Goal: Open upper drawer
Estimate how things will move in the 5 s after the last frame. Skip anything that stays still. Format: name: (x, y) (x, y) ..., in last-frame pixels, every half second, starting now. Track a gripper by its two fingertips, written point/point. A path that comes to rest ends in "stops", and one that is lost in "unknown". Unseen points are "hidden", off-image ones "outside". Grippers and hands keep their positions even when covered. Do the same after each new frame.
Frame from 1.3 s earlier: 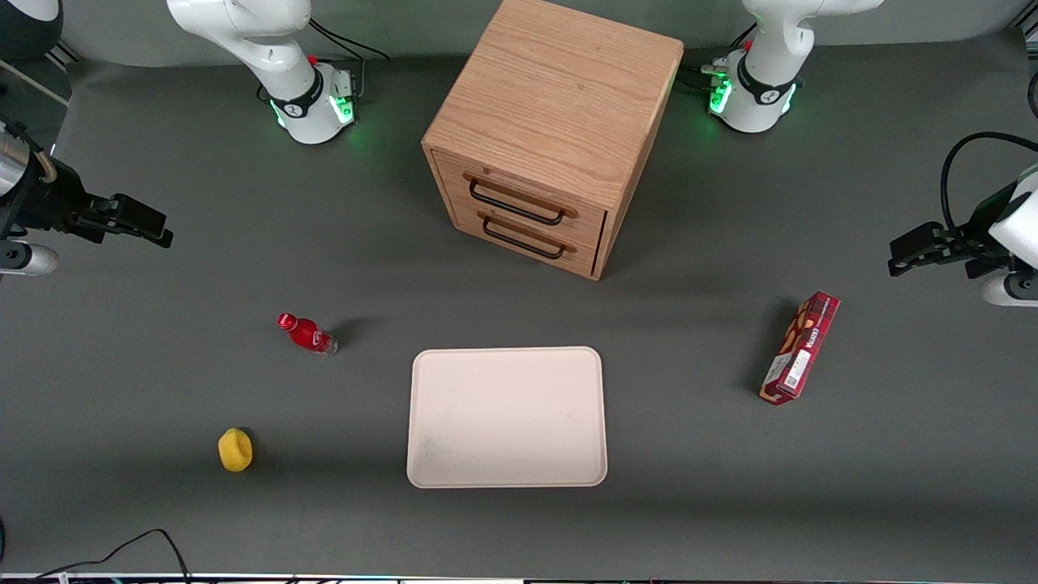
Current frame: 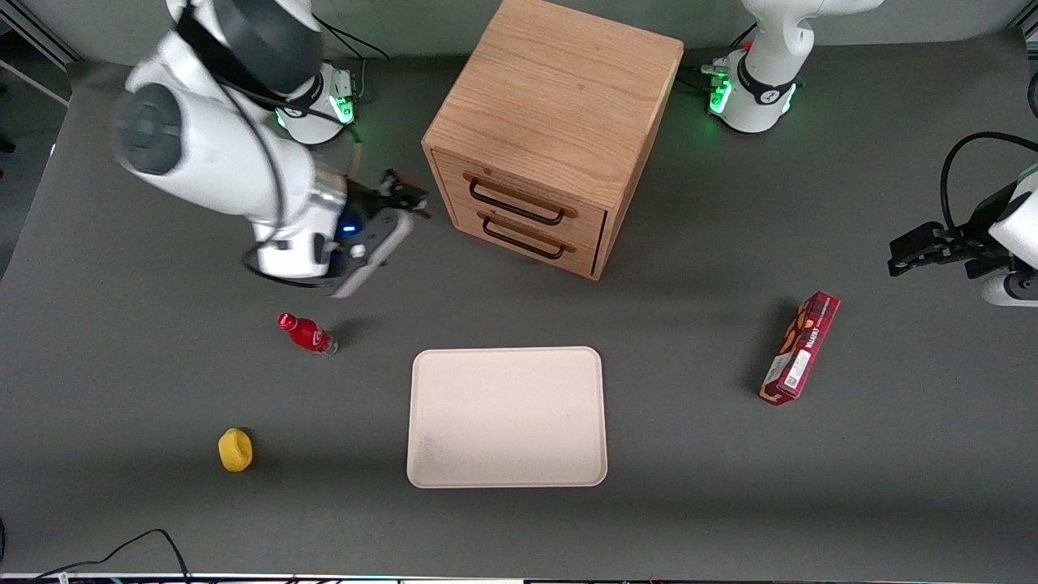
upper wooden drawer with black handle: (551, 120) (551, 120) (551, 120) (551, 120) (548, 127) (532, 163) (520, 191) (507, 221) (496, 244) (490, 256) (490, 256)
gripper: (381, 260)/(423, 216) (475, 244)/(502, 196) (489, 249)/(512, 203) (497, 253)/(519, 208) (496, 267)/(516, 221) (474, 303)/(496, 257) (452, 327)/(476, 281) (432, 357)/(460, 311) (419, 378)/(449, 332) (405, 389)/(436, 344) (390, 395)/(424, 348)

